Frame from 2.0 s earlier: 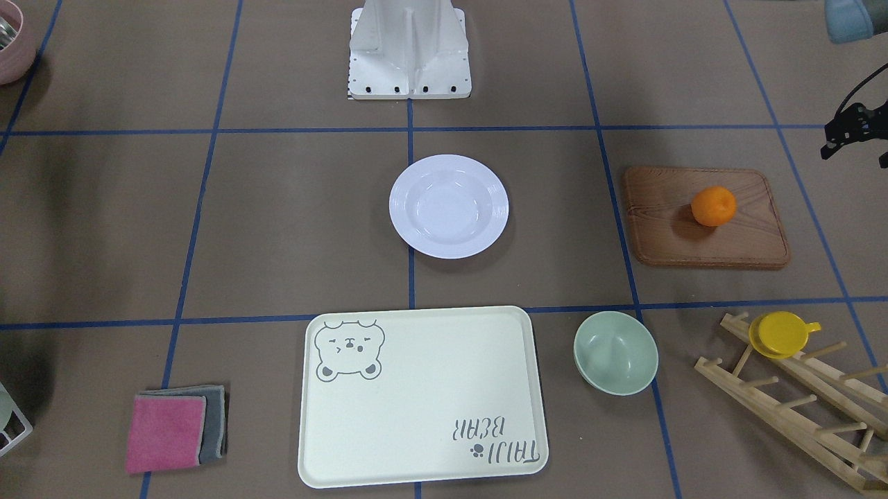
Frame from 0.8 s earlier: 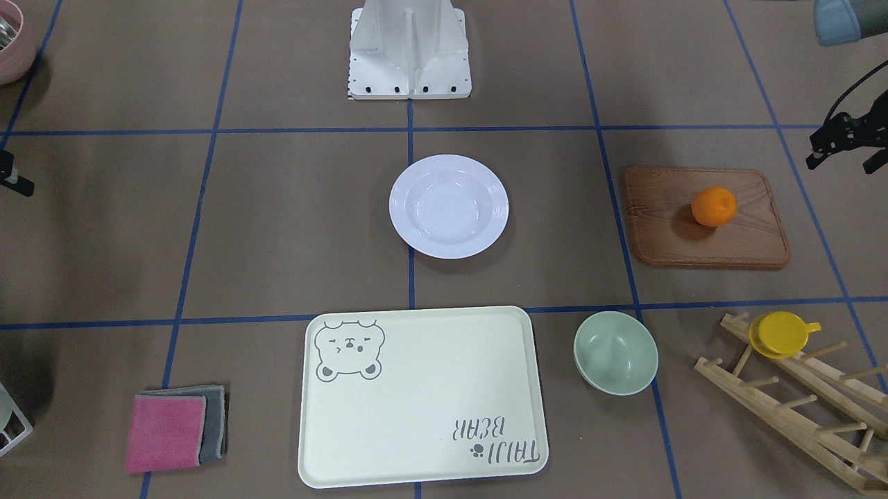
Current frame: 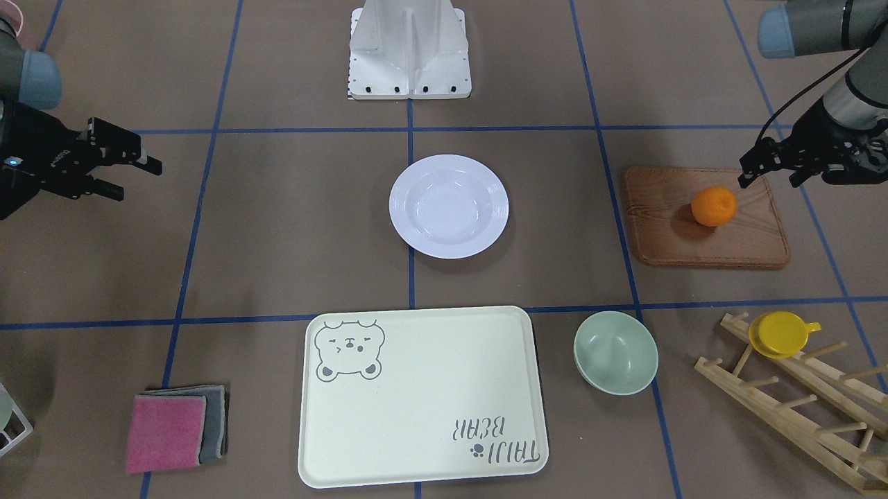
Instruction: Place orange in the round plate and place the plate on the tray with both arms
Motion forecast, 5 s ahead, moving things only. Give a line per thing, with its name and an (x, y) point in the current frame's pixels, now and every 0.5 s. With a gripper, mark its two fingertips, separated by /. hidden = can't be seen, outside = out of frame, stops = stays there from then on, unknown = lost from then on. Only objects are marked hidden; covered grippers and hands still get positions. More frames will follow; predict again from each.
orange: (713, 207) (713, 207) (713, 207) (713, 207) (713, 207) (711, 207) (706, 208) (650, 207) (594, 203) (536, 195) (481, 188)
robot's left gripper: (790, 183)/(743, 184) (772, 190)/(725, 193) (755, 207)/(709, 210) (750, 212)/(706, 215) (741, 211)/(697, 214) (732, 206)/(689, 209) (724, 205)/(685, 208) (699, 205)/(664, 208) (592, 196)/(555, 203) (523, 181)/(485, 187) (500, 183)/(462, 189)
robot's right gripper: (159, 171)/(123, 196) (266, 184)/(237, 207) (314, 177)/(288, 199) (326, 174)/(301, 196) (329, 172)/(303, 195) (333, 172)/(307, 194) (342, 171)/(317, 193) (379, 158)/(353, 181) (398, 156)/(373, 178) (402, 170)/(377, 191) (416, 186)/(389, 206)

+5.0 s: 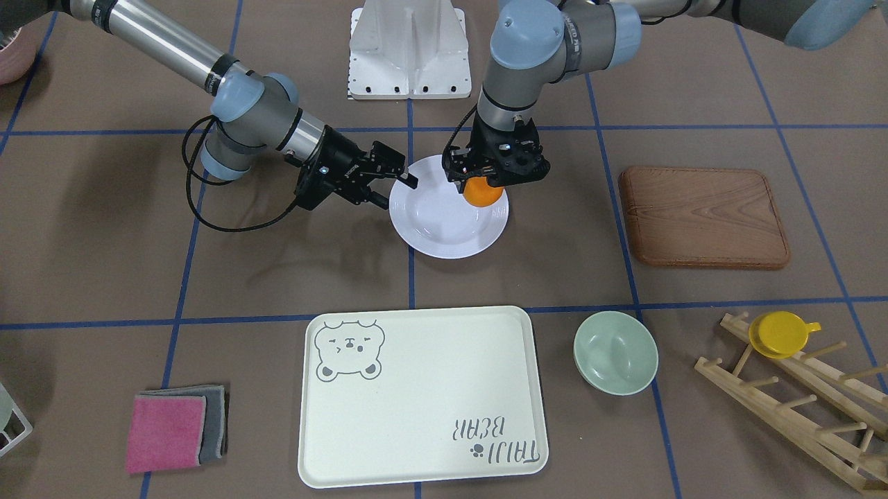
orange: (483, 187) (467, 194) (451, 201) (456, 206) (486, 206) (491, 205) (498, 205) (515, 221) (501, 292) (469, 340) (449, 369)
white round plate: (448, 207) (451, 207) (454, 207) (458, 206) (465, 204) (469, 201) (474, 199) (487, 218) (472, 279) (446, 322) (428, 350)
robot's left gripper: (501, 183)/(463, 189) (492, 183)/(451, 189) (496, 182)/(449, 188) (531, 181)/(481, 184) (548, 182)/(497, 184) (576, 183)/(525, 183) (594, 185)/(542, 184) (640, 196)/(586, 193) (722, 216)/(662, 211) (758, 230)/(696, 224) (762, 230)/(700, 225)
robot's right gripper: (416, 185)/(389, 205) (420, 194)/(393, 213) (423, 195)/(396, 214) (428, 194)/(408, 209) (430, 193)/(415, 205) (430, 192)/(426, 195) (429, 192)/(428, 193) (436, 204)/(434, 204) (418, 251)/(417, 252) (394, 301)/(393, 301) (388, 308)/(387, 308)

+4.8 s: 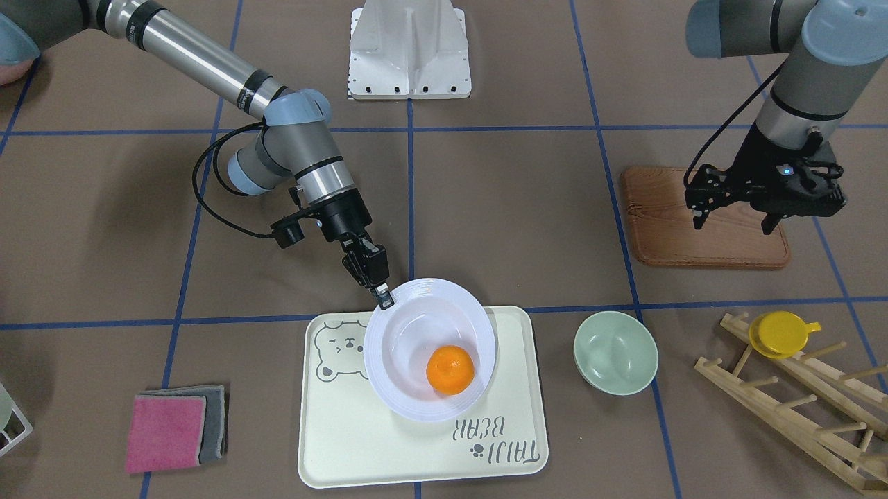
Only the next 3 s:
robot's left gripper: (761, 230)/(698, 225) (764, 230)/(701, 225) (767, 230)/(704, 225) (773, 228)/(710, 224) (780, 214)/(719, 209) (816, 175)/(758, 170) (851, 163)/(791, 158)
robot's right gripper: (389, 308)/(388, 308) (386, 309)/(384, 309) (382, 316)/(359, 313) (354, 287)/(307, 286) (274, 269)/(218, 278) (135, 267)/(71, 279) outside

